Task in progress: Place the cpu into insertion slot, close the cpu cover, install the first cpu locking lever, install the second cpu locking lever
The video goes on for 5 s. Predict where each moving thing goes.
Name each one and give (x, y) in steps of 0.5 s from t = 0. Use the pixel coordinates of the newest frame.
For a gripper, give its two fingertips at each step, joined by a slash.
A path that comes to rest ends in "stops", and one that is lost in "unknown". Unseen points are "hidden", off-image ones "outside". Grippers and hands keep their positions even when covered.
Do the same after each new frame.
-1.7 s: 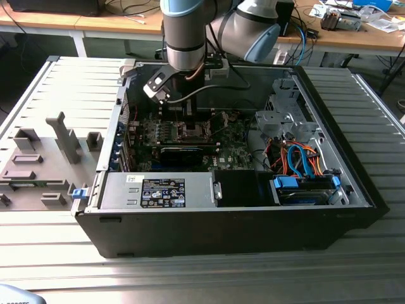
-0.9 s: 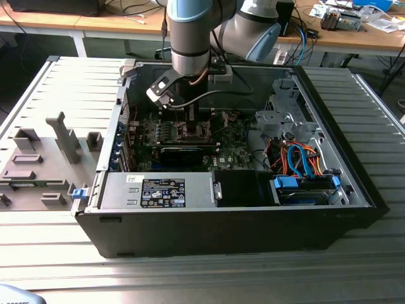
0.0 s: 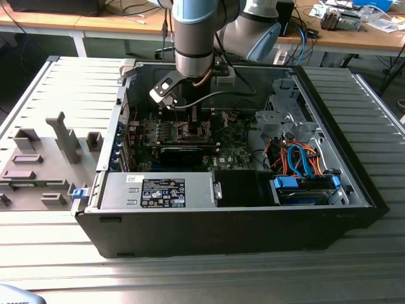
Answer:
gripper: (193, 135)/(193, 133) (193, 135)/(193, 133) (193, 135)/(193, 133) (194, 135)/(194, 133) (194, 133)/(193, 132) (194, 131)/(194, 129) (195, 129)/(195, 127) (195, 125)/(195, 124) (195, 123)/(195, 121) (195, 120)/(195, 119) (196, 119)/(195, 117)

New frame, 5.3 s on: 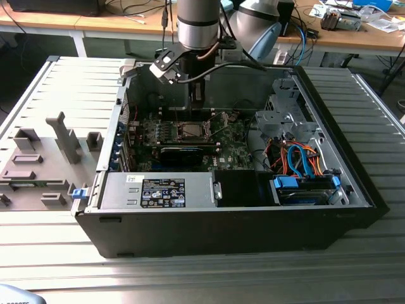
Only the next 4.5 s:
gripper: (196, 117)/(195, 116) (196, 115)/(196, 113) (196, 113)/(196, 111) (196, 110)/(196, 109) (196, 110)/(196, 108) (196, 110)/(196, 108) (199, 110)/(199, 108) (204, 110)/(204, 108) (210, 110)/(210, 108) (216, 110)/(215, 108)

